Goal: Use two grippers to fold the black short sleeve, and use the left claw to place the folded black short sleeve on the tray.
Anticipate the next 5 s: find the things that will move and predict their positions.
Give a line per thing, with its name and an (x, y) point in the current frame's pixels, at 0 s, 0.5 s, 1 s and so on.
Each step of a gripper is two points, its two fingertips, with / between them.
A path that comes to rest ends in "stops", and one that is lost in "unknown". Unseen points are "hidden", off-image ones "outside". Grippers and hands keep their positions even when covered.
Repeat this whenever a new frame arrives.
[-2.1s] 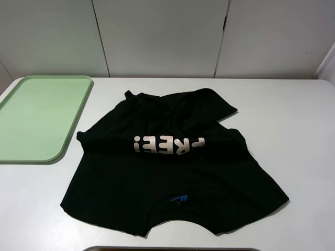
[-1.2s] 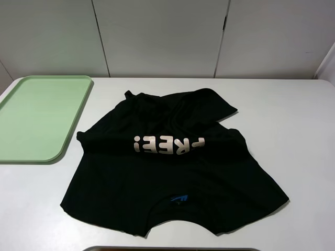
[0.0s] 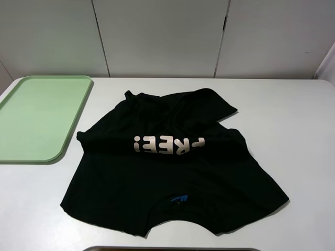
left gripper: outside outside (38, 112)/(32, 109) (47, 122)/(43, 116) (63, 138)/(59, 127) (78, 154)/(76, 139) (87, 160)/(86, 141) (90, 158)/(91, 137) (93, 155)/(94, 133) (93, 154)/(94, 134) (93, 154)/(95, 136)
right gripper: outside outside (308, 105)/(305, 97) (297, 116)/(293, 105) (278, 134)/(274, 119) (259, 153)/(255, 133) (247, 161)/(242, 138) (239, 160)/(234, 136) (232, 161)/(227, 136) (231, 168)/(227, 141) (235, 170)/(232, 147)

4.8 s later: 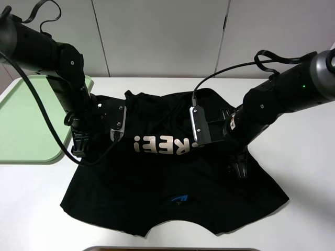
black short-sleeve shirt: (172, 164) (172, 164) (172, 164) (172, 164) (171, 163) (168, 162) (167, 139) (166, 109) (168, 76) (175, 63) (176, 58)
left gripper: (93, 154)/(95, 135) (93, 154)/(95, 137) (95, 151)/(96, 141) (97, 149)/(97, 143) (94, 145)/(94, 142) (87, 140)/(88, 137) (75, 115)/(77, 111) (62, 80)/(64, 77) (44, 29)/(46, 25) outside outside
right gripper: (234, 172)/(230, 145) (237, 166)/(235, 151) (237, 163)/(236, 155) (238, 162)/(236, 157) (237, 160)/(236, 155) (237, 156)/(235, 151) (243, 128)/(242, 124) (252, 92)/(251, 87) (268, 60)/(267, 55) outside outside

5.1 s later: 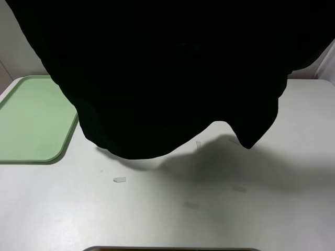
black short-sleeve shirt: (175, 58) (175, 59) (172, 67) (173, 83) (172, 94) (175, 98) (183, 90) (191, 84) (189, 88) (189, 93) (187, 101)
left gripper: outside outside outside outside outside (37, 45)/(39, 40) (78, 55)/(80, 51) (115, 64)/(117, 61) (119, 72)/(121, 68) (122, 79)/(124, 76) (112, 88)/(115, 85)
right gripper: outside outside outside outside outside (304, 47)/(302, 42) (283, 55)/(281, 50) (265, 63)/(263, 59) (259, 69)/(257, 66) (256, 79)/(254, 75) (256, 96)/(253, 93)

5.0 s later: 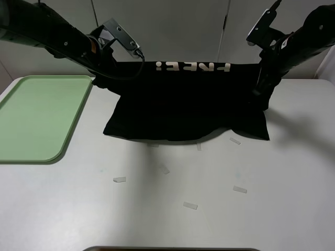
black short-sleeve shirt: (187, 100) (187, 108) (189, 112) (190, 116) (190, 116) (190, 116) (190, 117) (190, 117) (190, 117) stops
left gripper: (112, 86)/(115, 84) (113, 104)/(115, 101) (104, 112)/(108, 105) (95, 120)/(101, 108) (97, 113)/(103, 101) (110, 102)/(114, 92) (123, 121)/(129, 111) (118, 123)/(126, 116) (115, 123)/(122, 116) (112, 123)/(119, 116) (110, 123)/(115, 116)
right gripper: (256, 95)/(253, 92) (255, 105)/(253, 102) (269, 111)/(265, 103) (281, 115)/(276, 104) (282, 100)/(278, 90) (278, 85)/(273, 78) (278, 89)/(274, 82) stops

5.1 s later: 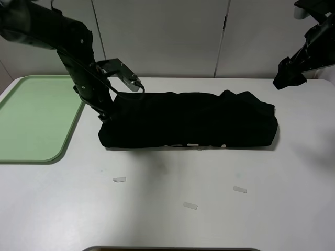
left gripper: (110, 123)/(115, 116) (91, 87)/(97, 81) (47, 57)/(54, 47) (9, 50)/(17, 36) outside outside outside outside outside outside outside
right gripper: (278, 89)/(274, 83) (273, 92)/(286, 83) (267, 96)/(304, 87) (263, 96)/(300, 90) (262, 97)/(300, 93) (263, 95)/(301, 91) (264, 93)/(303, 88) (263, 96)/(300, 96) (261, 99)/(296, 105) (260, 102)/(293, 114) (259, 107)/(284, 119)

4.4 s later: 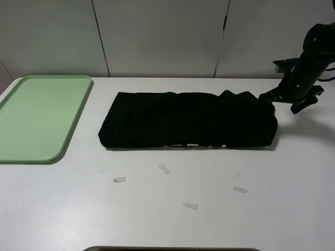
black short-sleeve shirt: (189, 120) (189, 120) (189, 120) (191, 120) (202, 119) (227, 116) (245, 117) (245, 121) (243, 123) (237, 122) (237, 122)
right gripper: (261, 102)/(294, 113) (259, 106)/(285, 118) (259, 109)/(276, 120) (263, 110)/(271, 118) (275, 101)/(282, 108) (300, 81)/(305, 87) (308, 76)/(314, 81) (292, 88)/(298, 92) (272, 97)/(279, 98) (245, 99)/(254, 99) (254, 79)/(283, 63)

